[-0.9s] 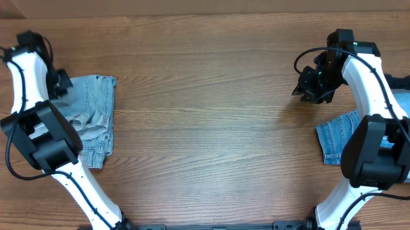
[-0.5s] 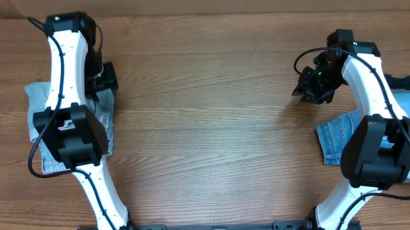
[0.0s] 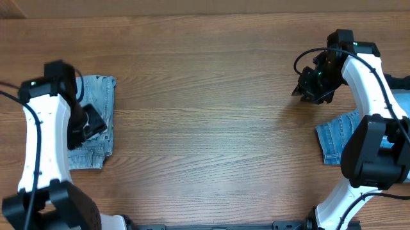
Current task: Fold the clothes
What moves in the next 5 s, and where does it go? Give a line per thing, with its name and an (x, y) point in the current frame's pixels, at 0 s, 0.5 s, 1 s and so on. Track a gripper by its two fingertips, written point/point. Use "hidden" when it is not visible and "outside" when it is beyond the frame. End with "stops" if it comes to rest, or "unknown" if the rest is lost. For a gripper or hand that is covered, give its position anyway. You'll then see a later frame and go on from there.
folded light-blue denim shorts: (74, 121) (69, 106) (63, 85) (94, 70) (94, 70) (106, 59) (114, 51) (120, 47) stops
robot's left gripper: (83, 144)/(100, 133) (92, 142)/(93, 141) (90, 90)/(90, 90) (114, 68)/(115, 67) (80, 69)/(83, 69) (109, 77)/(110, 76) (118, 60)/(120, 59) (128, 38)/(158, 38) (149, 53)/(191, 65) (157, 66)/(197, 79) (158, 66)/(198, 80)
robot's right gripper: (294, 95)/(301, 100) (294, 95)/(301, 100) (294, 96)/(301, 101) (294, 98)/(301, 102) (294, 99)/(301, 103) (292, 99)/(300, 104) (292, 98)/(299, 103) (291, 96)/(300, 102) (317, 117)/(344, 131) (327, 150)/(365, 163) (324, 123)/(367, 121)

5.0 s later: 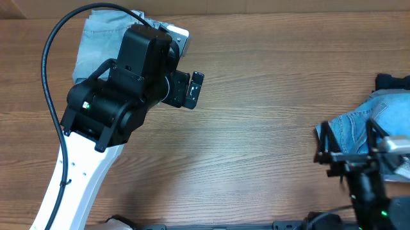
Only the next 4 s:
robot's left gripper: (158, 66)/(198, 80) (158, 66)/(198, 80) (158, 66)/(198, 80) (158, 66)/(198, 80) (146, 83)/(184, 93) (122, 119)/(157, 129) (124, 132)/(157, 140) stops
robot's right gripper: (324, 123)/(367, 121) (312, 124)/(350, 119) (309, 123)/(342, 126) (306, 127)/(337, 131) stops

